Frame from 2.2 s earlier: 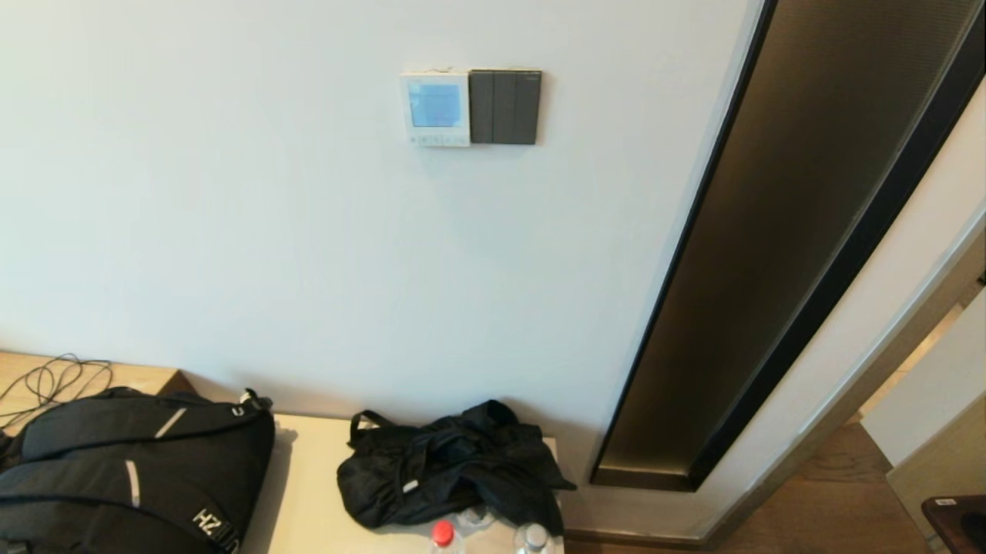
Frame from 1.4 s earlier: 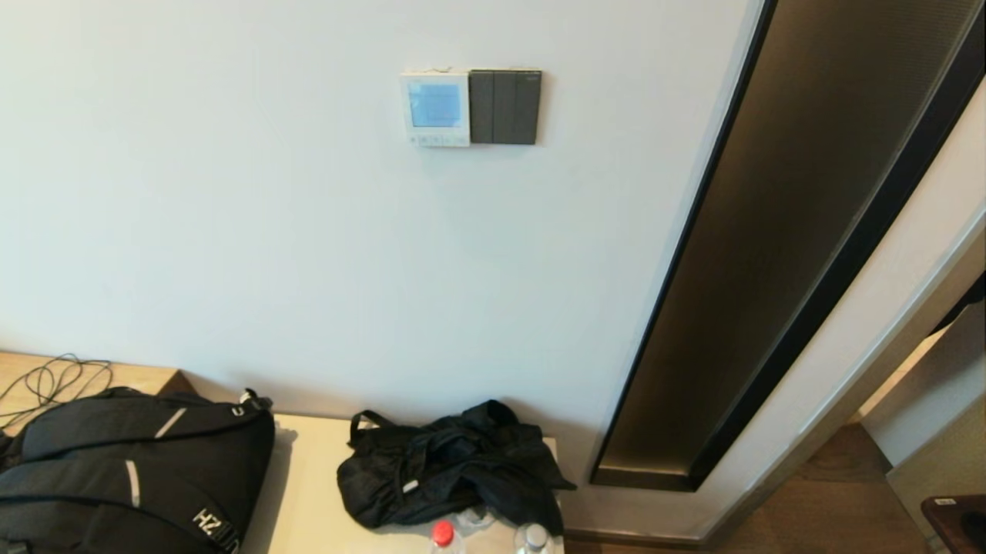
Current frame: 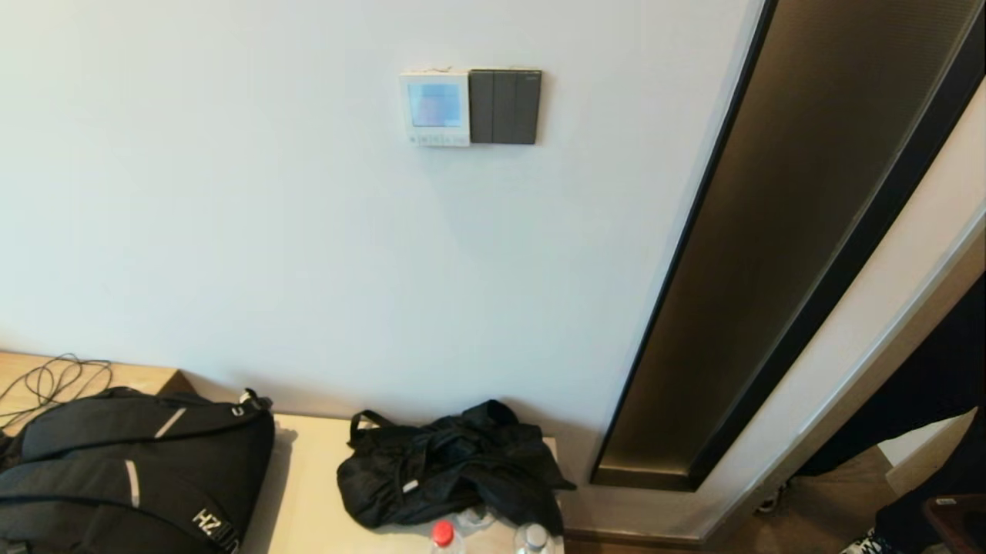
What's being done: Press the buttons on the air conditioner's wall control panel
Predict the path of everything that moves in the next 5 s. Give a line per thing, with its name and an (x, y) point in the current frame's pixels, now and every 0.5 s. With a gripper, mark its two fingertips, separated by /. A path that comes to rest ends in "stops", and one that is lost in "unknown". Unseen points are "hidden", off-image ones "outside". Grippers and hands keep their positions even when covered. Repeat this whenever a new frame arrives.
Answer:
robot's left gripper: outside (254, 17)/(256, 16) (423, 108)/(424, 108) (463, 118)/(465, 118) (479, 143)/(480, 143) (478, 135)/(479, 135) (465, 133)/(466, 133) (464, 130)/(465, 130) (458, 126)/(459, 126) (463, 127)/(464, 127) (469, 137)/(470, 137)

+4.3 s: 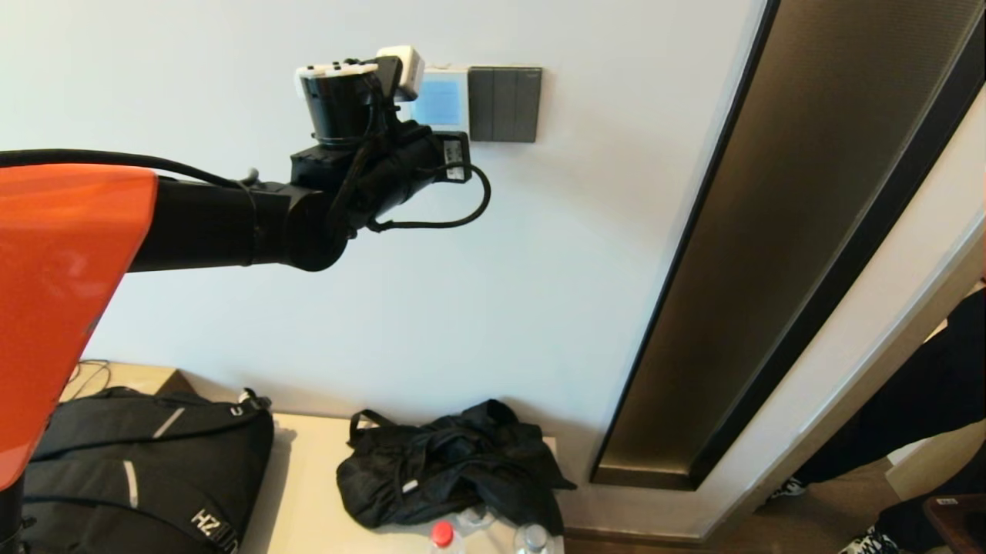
robot's left gripper: (460, 126)/(462, 126) (468, 135)/(469, 135) (469, 134)/(471, 134) (466, 137)/(467, 137) (459, 147)/(460, 147) (429, 138)/(430, 138) (419, 133)/(420, 133) (421, 131)/(423, 131) (420, 139)/(421, 139) (429, 132)/(430, 132) (445, 134)/(446, 134)

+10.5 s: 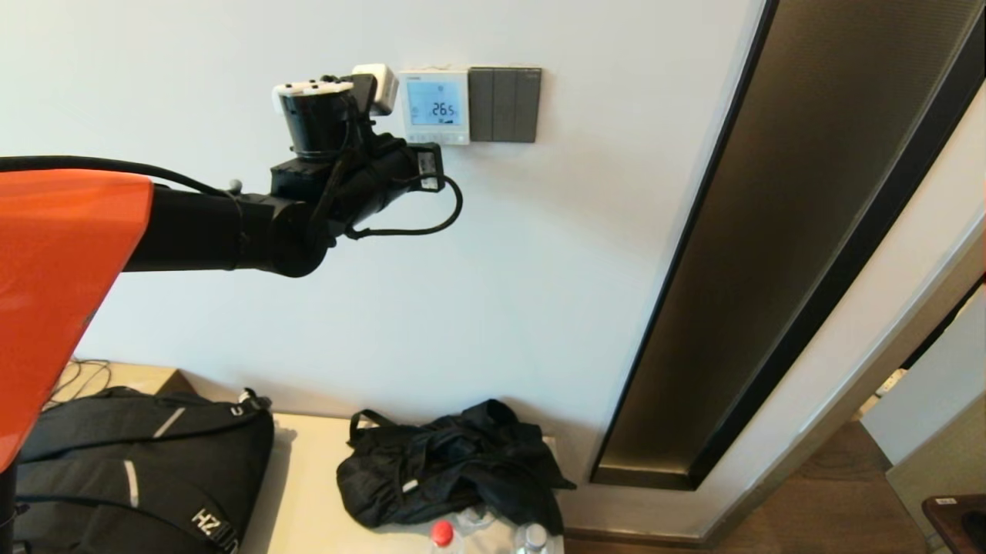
robot's left gripper: (435, 137)/(437, 137) (437, 133)/(439, 133) (439, 132)/(440, 132) (436, 134)/(438, 134) (431, 136)/(432, 136) (387, 156)/(388, 156) (234, 157)/(235, 157) (71, 262)/(73, 262) outside outside outside

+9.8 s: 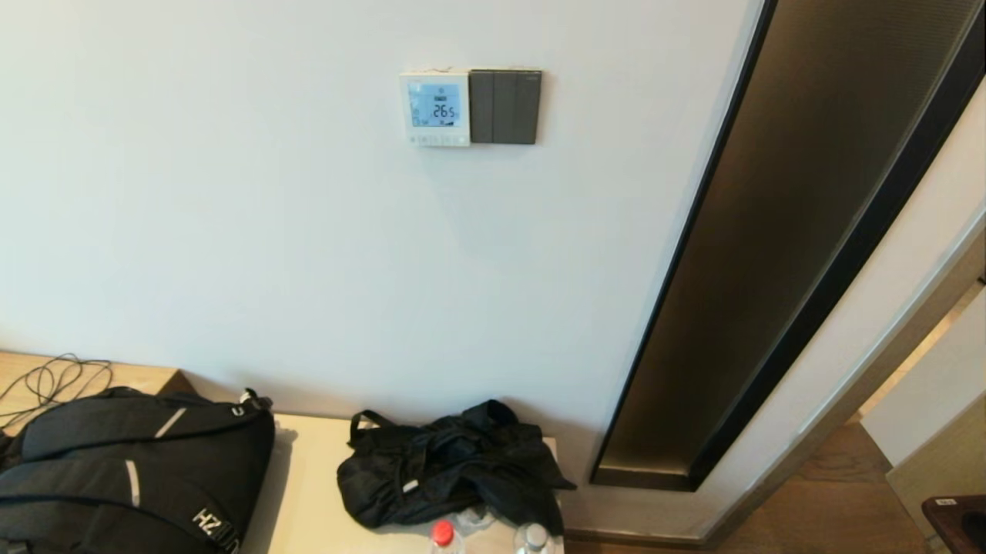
robot's left gripper: outside outside outside outside outside outside outside outside outside outside (42, 145)/(44, 145)

